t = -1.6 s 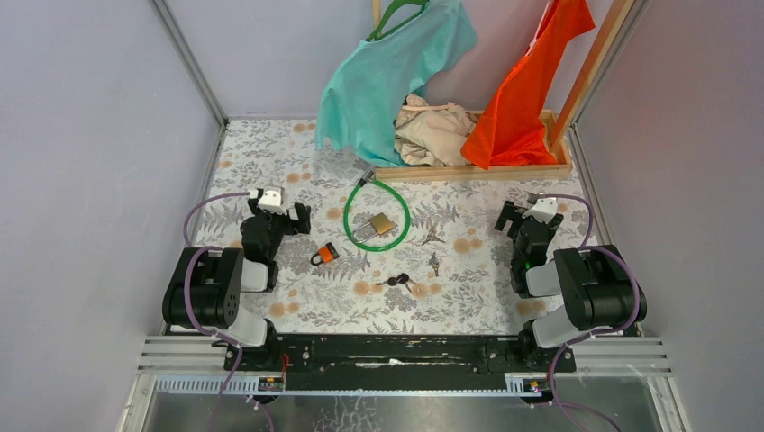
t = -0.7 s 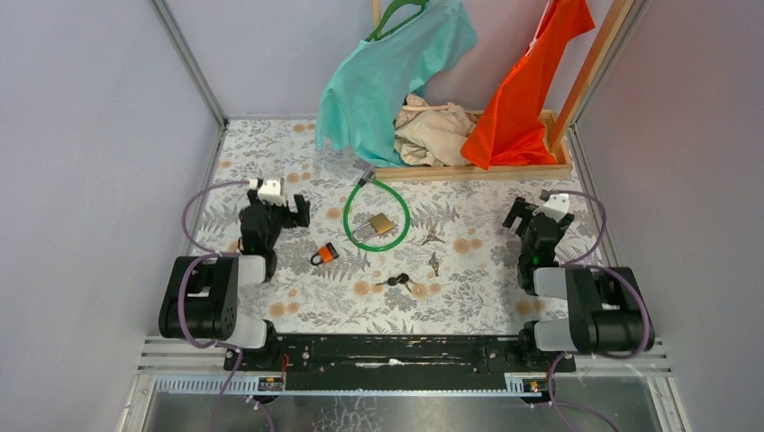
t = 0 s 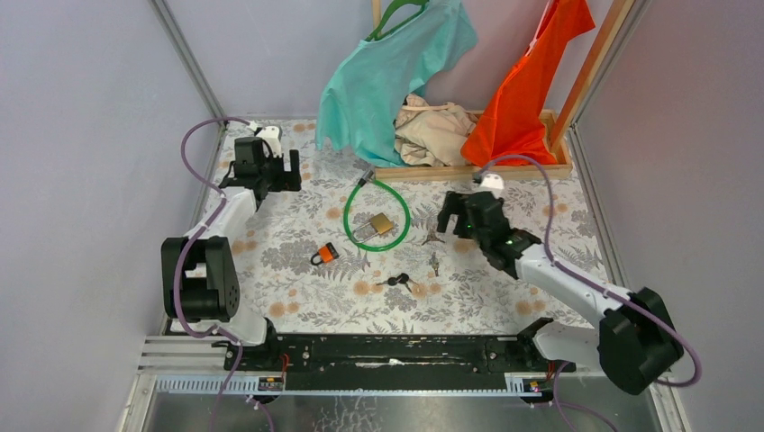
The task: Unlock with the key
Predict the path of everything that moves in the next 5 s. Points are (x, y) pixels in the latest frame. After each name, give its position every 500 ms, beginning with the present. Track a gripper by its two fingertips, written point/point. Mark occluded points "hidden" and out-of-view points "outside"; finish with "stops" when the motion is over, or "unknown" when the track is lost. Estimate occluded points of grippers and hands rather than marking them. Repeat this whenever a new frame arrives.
silver key bunch: (432, 235) (432, 236) (431, 236) (430, 237) (423, 238) (415, 239) (397, 237) (369, 235) (360, 234) stops
robot's left gripper: (268, 177)/(298, 177) (245, 177)/(276, 175) (252, 178)/(282, 178) (259, 179)/(288, 181) (274, 184)/(299, 190) (317, 209)/(336, 222) (345, 216)/(355, 229) (358, 236)/(356, 253) (362, 238)/(358, 254) (359, 242)/(358, 247) (357, 245)/(357, 245)
robot's right gripper: (441, 216)/(472, 220) (421, 230)/(450, 231) (420, 231)/(437, 232) (425, 231)/(439, 232) (427, 230)/(427, 230) (419, 234)/(419, 234) (392, 233)/(392, 233) (368, 223)/(368, 223) (361, 222)/(361, 222) (362, 228)/(362, 228) (362, 230)/(362, 230)

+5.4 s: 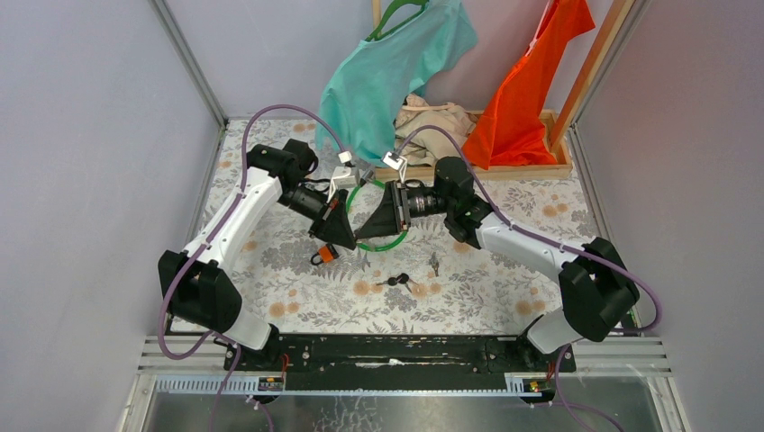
silver key bunch: (357, 241) (359, 241) (361, 242) (363, 243) (364, 244) (364, 247) (364, 250) (367, 253) (375, 252) stops
robot's left gripper: (356, 246)/(356, 246) (355, 241)/(355, 241) (361, 238)/(361, 238) (361, 242)/(361, 242) (363, 243)/(363, 243) (362, 247)/(362, 247) (362, 249)/(362, 249) (363, 250)/(363, 250) (363, 244)/(363, 262) (370, 246)/(366, 264) (370, 249)/(370, 252)
robot's right gripper: (358, 234)/(359, 232) (378, 217)/(386, 201) (367, 227)/(368, 215) (367, 232)/(367, 229) (371, 237)/(371, 237) (371, 235)/(371, 219) (366, 236)/(366, 233) (372, 238)/(372, 238) (384, 236)/(384, 236) stops

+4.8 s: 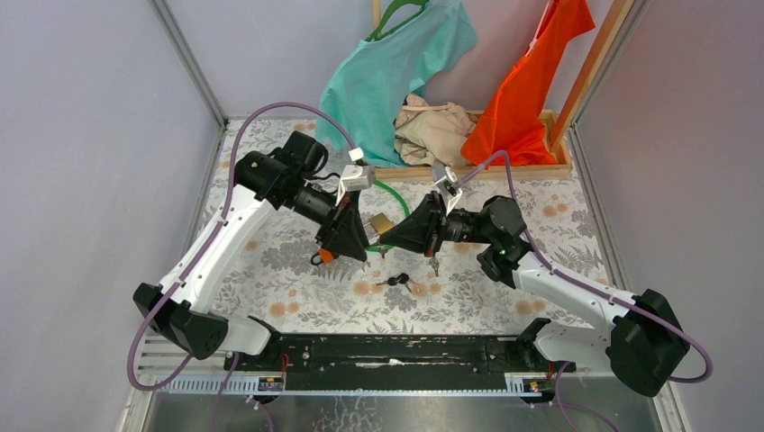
silver key bunch: (376, 253) (370, 255) (370, 256) (370, 256) (372, 253) (395, 249) (426, 241) (442, 236) stops
robot's left gripper: (370, 248)/(368, 258) (370, 247)/(370, 247) (365, 255)/(365, 255) (365, 254)/(365, 254) (365, 248)/(365, 254) (345, 234)/(354, 261) (348, 225)/(343, 254) (357, 222)/(349, 247) (357, 232)/(351, 245) (358, 234)/(350, 251) (368, 242)/(361, 256)
robot's right gripper: (380, 237)/(380, 237) (377, 241)/(377, 232) (374, 241)/(372, 230) (374, 245)/(374, 245) (376, 245)/(376, 245) (396, 247)/(396, 247) (439, 235)/(439, 235) (449, 231)/(449, 231) stops

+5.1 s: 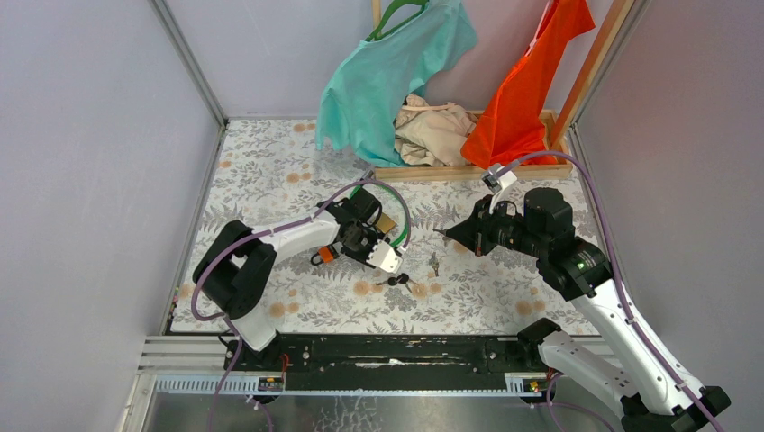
robot's left gripper: (368, 246)/(363, 256) (362, 254)/(362, 254) (368, 239)/(368, 239) (361, 245)/(361, 247) (364, 251)/(361, 257) (364, 245)/(361, 251) (364, 236)/(358, 248) (361, 241)/(359, 247) (360, 243)/(359, 246) (360, 242)/(360, 245) (359, 252)/(358, 257)

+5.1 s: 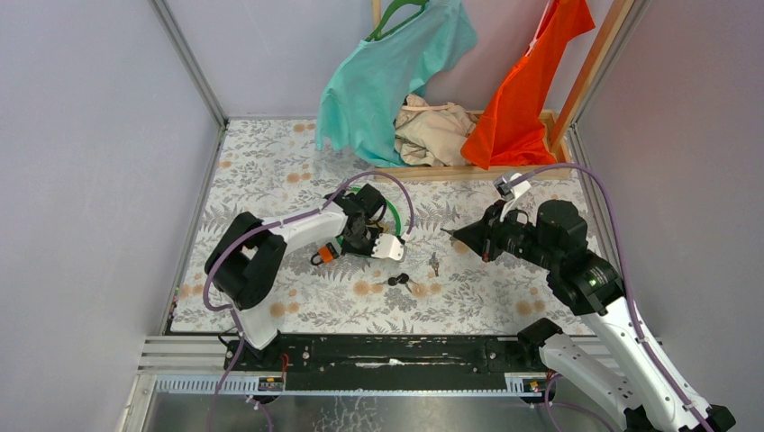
robot's left gripper: (359, 254)/(359, 255) (363, 246)/(363, 246) (361, 235)/(361, 235) (360, 235)/(360, 235) (364, 223)/(364, 223) (364, 220)/(364, 227) (368, 207)/(369, 237) (368, 183)/(376, 216) (382, 209)/(385, 239) (370, 214)/(368, 239) (363, 218)/(360, 238)

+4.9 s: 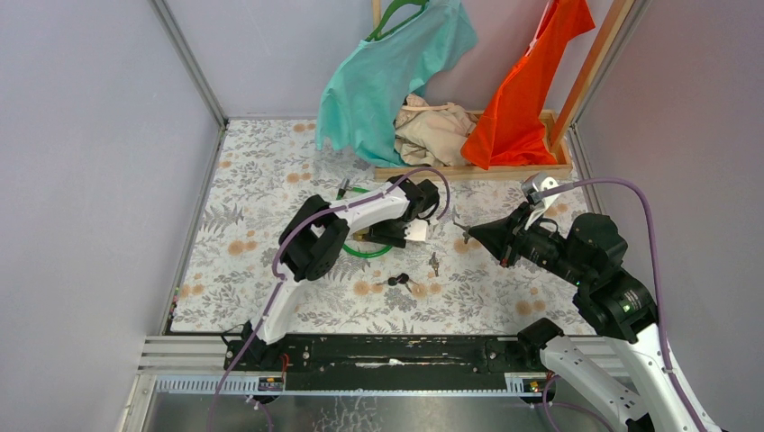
silver key bunch: (463, 232) (463, 231) (465, 229) (452, 224) (436, 220) (428, 232) (432, 254) (433, 252) (433, 236) (422, 212) (417, 210)
brass padlock: (363, 229) (363, 229) (364, 226) (366, 194) (371, 188) (372, 200) (373, 227) (378, 230) (366, 196) (352, 142) (358, 191)
robot's left gripper: (364, 217)/(361, 237) (357, 229)/(356, 235) (361, 232)/(361, 235) (379, 196)/(379, 199) (384, 187)/(384, 189) (387, 212)/(385, 215) (392, 225)/(390, 228) (391, 232)/(387, 235) (392, 228)/(388, 232) (360, 133)/(359, 136) (364, 197)/(363, 201)
robot's right gripper: (470, 227)/(470, 227) (471, 226)/(471, 226) (472, 226)/(472, 226) (463, 220)/(463, 220) (439, 216)/(439, 216) (438, 233)/(438, 233) (442, 241)/(442, 241) (446, 240)/(446, 240) (449, 235)/(449, 235) (431, 200)/(431, 200) (426, 198)/(426, 198)

